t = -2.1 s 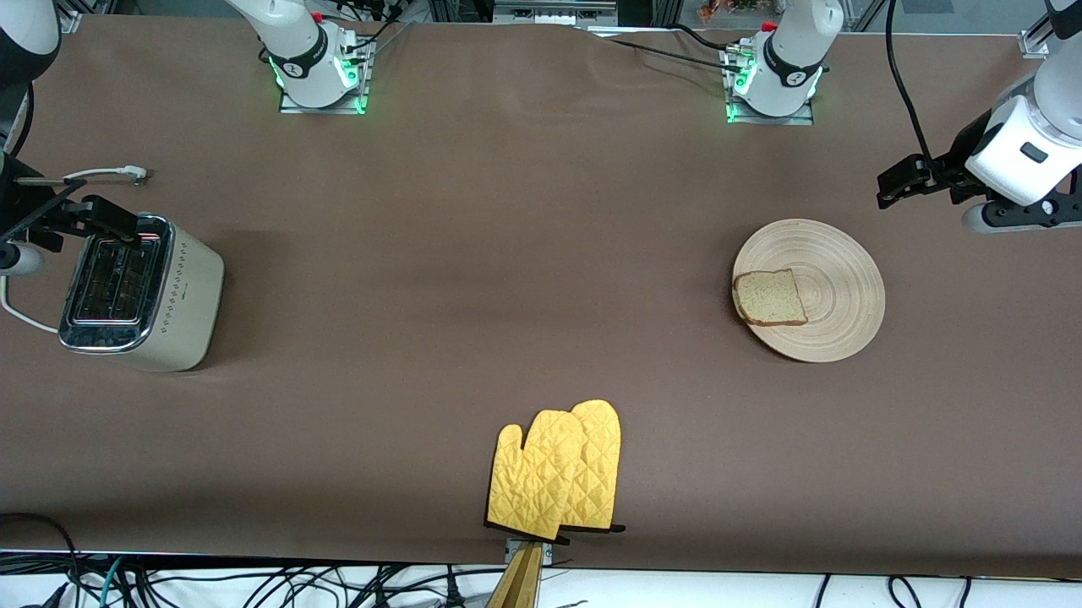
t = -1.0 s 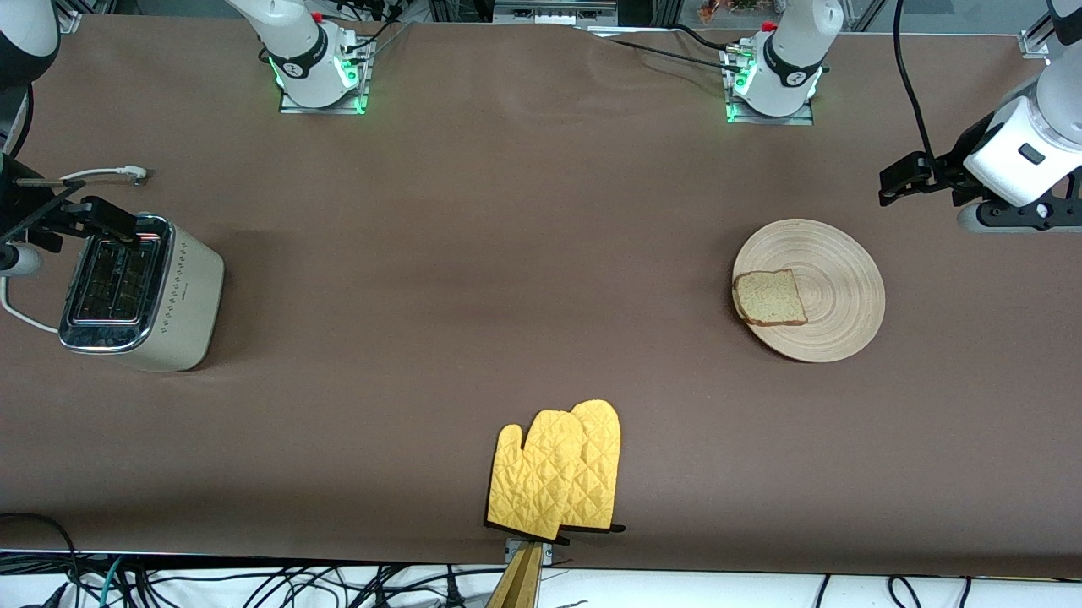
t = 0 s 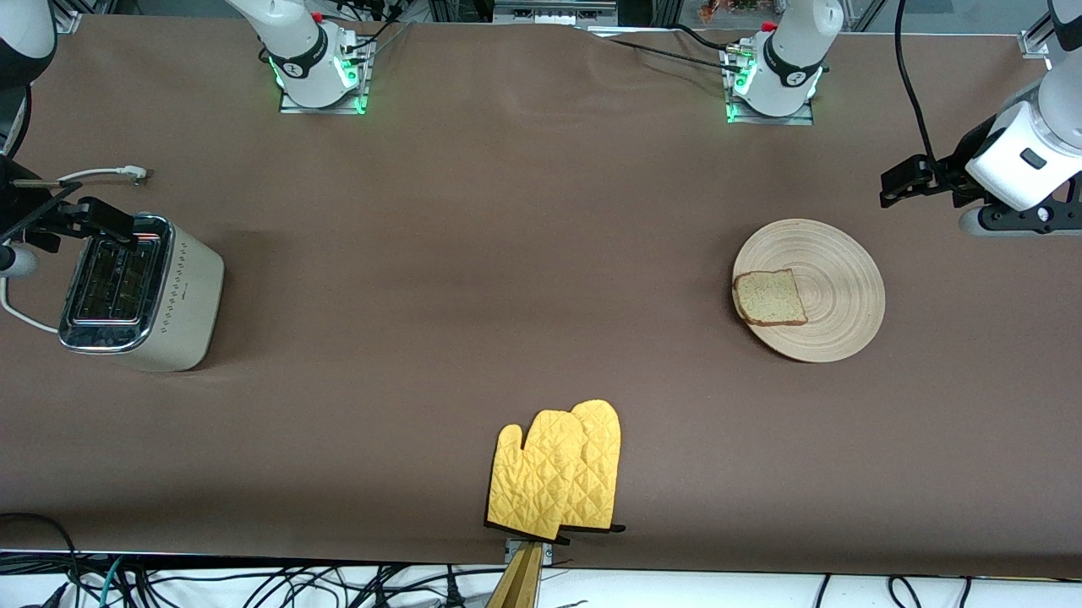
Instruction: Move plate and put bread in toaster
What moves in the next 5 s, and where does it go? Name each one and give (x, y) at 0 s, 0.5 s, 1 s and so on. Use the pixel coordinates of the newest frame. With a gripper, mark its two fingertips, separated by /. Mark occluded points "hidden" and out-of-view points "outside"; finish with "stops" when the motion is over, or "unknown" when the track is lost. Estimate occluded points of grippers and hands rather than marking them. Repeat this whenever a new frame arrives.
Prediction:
robot's left gripper: (885, 200)/(951, 199) (885, 201)/(951, 200) (885, 201)/(951, 200) (885, 201)/(951, 200) (886, 201)/(952, 200) (905, 225)/(967, 222) (940, 254)/(987, 261) (924, 267)/(955, 282) (896, 276)/(915, 296) (873, 279)/(887, 299) (861, 279)/(873, 295)

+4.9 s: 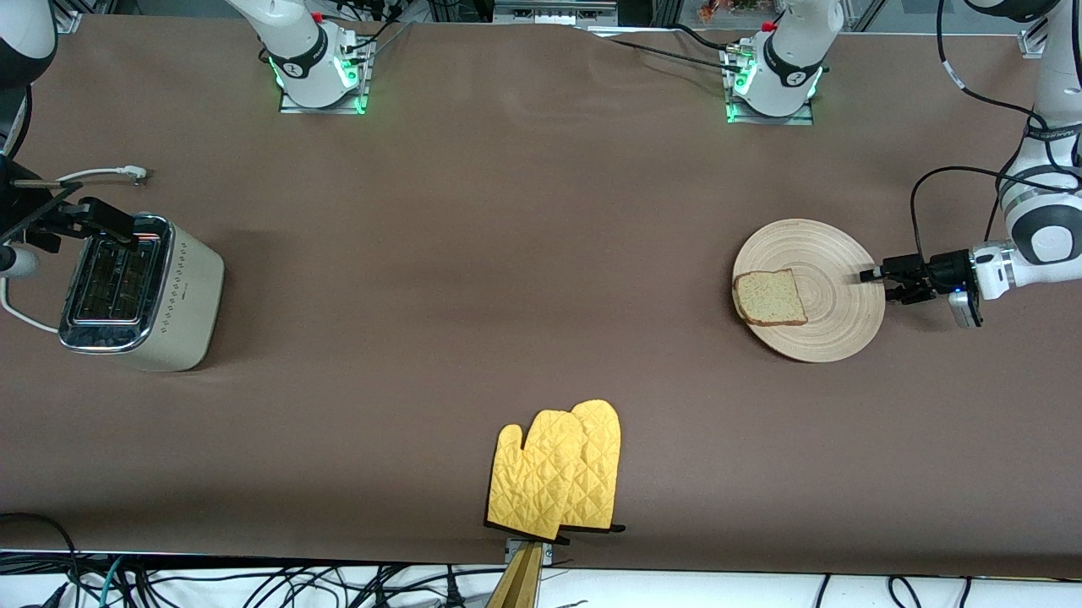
round wooden plate: (808, 291) (808, 291) (806, 289) (802, 289) (778, 292) (724, 298) (643, 299) (556, 292) (512, 289) (507, 294) (507, 298)
slice of bread: (771, 297) (771, 297) (768, 297) (763, 294) (736, 296) (678, 301) (597, 301) (511, 294) (470, 293) (465, 299) (465, 301)
robot's left gripper: (861, 278)/(873, 296) (854, 280)/(863, 290) (848, 280)/(853, 286) (844, 282)/(845, 283) (834, 283)/(835, 285) (784, 301)/(785, 303) (710, 305)/(710, 307) (610, 292)/(611, 294) (560, 283)/(562, 285) (559, 288)/(561, 290) (561, 295)/(566, 298)
robot's right gripper: (61, 245)/(132, 245) (61, 246)/(132, 245) (59, 253)/(129, 253) (58, 254)/(128, 254) (58, 254)/(128, 254) (58, 254)/(128, 254) (58, 254)/(128, 254) (58, 254)/(128, 254) (59, 255)/(129, 255) (63, 262)/(132, 262) (71, 267)/(140, 266)

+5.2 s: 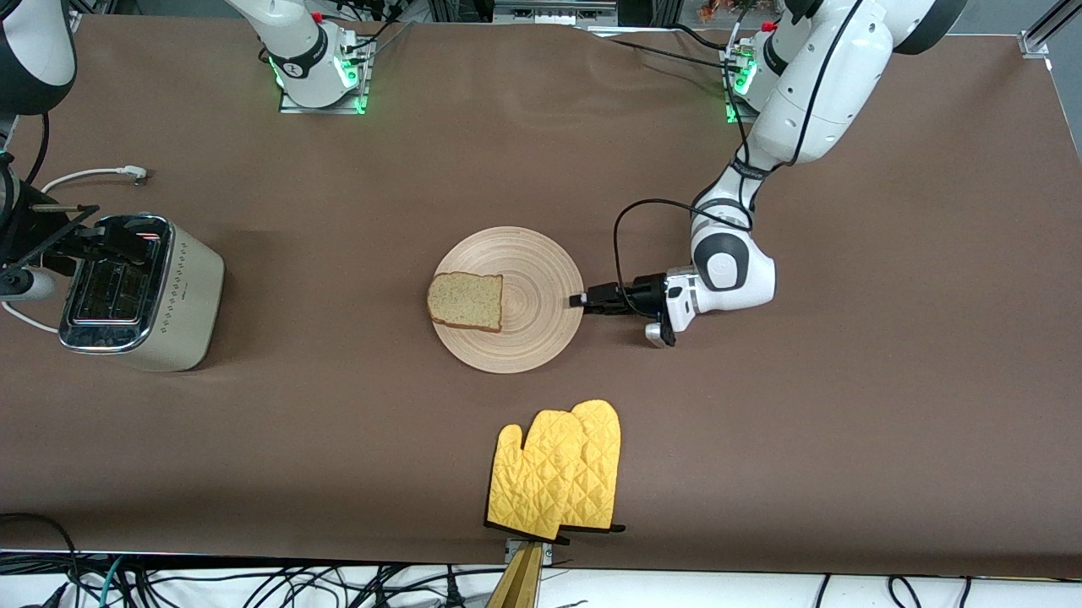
slice of bread: (467, 301) (467, 301) (467, 301) (467, 301) (467, 301) (467, 301) (467, 301) (465, 301) (465, 302) (445, 307) (394, 315)
robot's left gripper: (570, 301)/(579, 307) (626, 319)/(641, 330) (737, 299)/(761, 310) (793, 249)/(835, 257) (833, 215)/(889, 216) (877, 202)/(939, 194) (884, 200)/(949, 191) stops
robot's right gripper: (76, 269)/(145, 267) (91, 270)/(159, 266) (220, 286)/(277, 288) (332, 287)/(381, 294) (390, 294)/(436, 302) (400, 296)/(444, 304) (406, 294)/(450, 301) (414, 296)/(447, 301) (429, 297)/(438, 299) (436, 298)/(439, 298) (390, 308)/(393, 309)

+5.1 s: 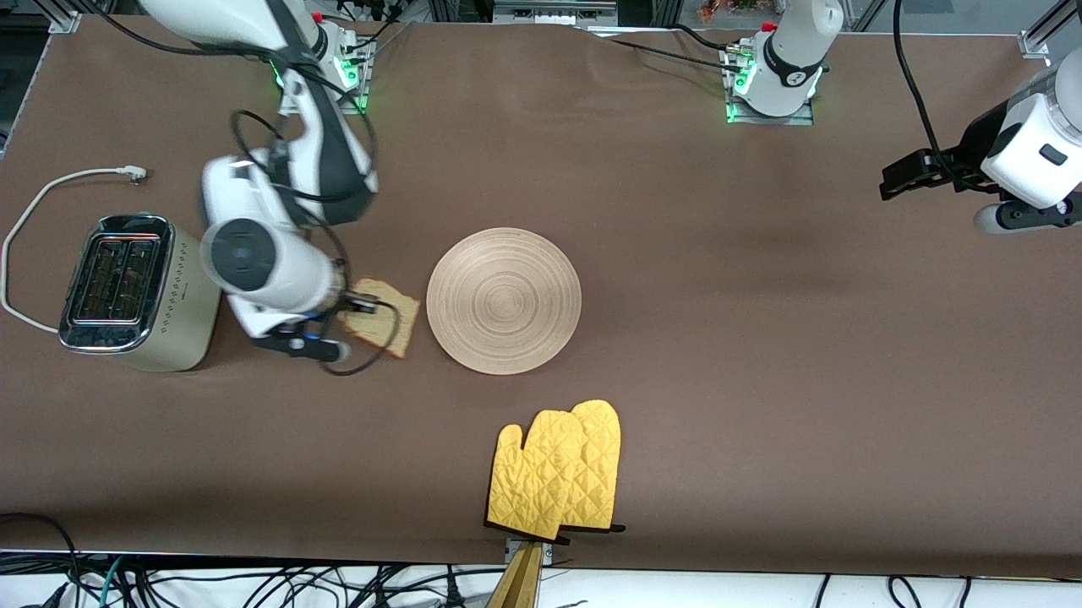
slice of bread: (379, 317) (221, 290) (117, 280) (83, 284) (86, 286) (91, 281) (92, 274) (88, 255) (86, 253) (87, 265) (92, 277)
robot's right gripper: (345, 302)/(348, 303) (173, 277)/(177, 278) (50, 258)/(55, 258) (24, 277)/(28, 277) (32, 278)/(36, 278) (41, 261)/(45, 261) (44, 250)/(48, 250) (34, 243)/(38, 243) (35, 245)/(39, 245) (33, 261)/(37, 261) (36, 269)/(40, 269)

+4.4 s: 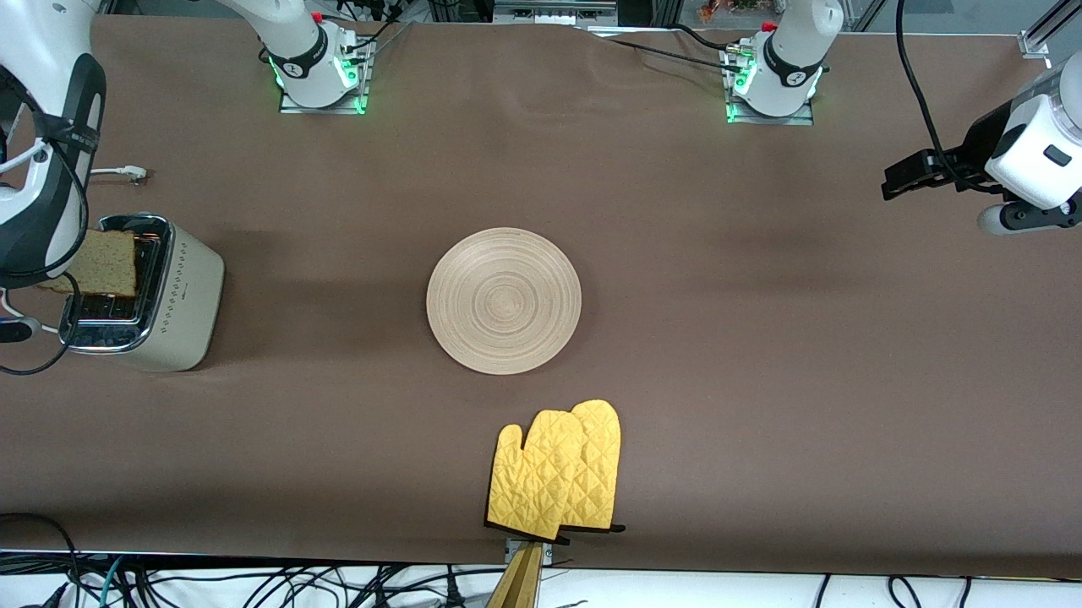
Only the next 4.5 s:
slice of bread: (86, 263) (92, 275) (100, 283) (115, 281) (126, 279) stops
robot's right gripper: (32, 259)/(36, 259) (37, 268)/(41, 268) (41, 274)/(45, 274) (74, 284)/(78, 285) (102, 290)/(106, 291) (104, 290)/(109, 292) (82, 293)/(128, 303) (45, 301)/(112, 308) (102, 302)/(168, 298) (88, 283)/(156, 273)

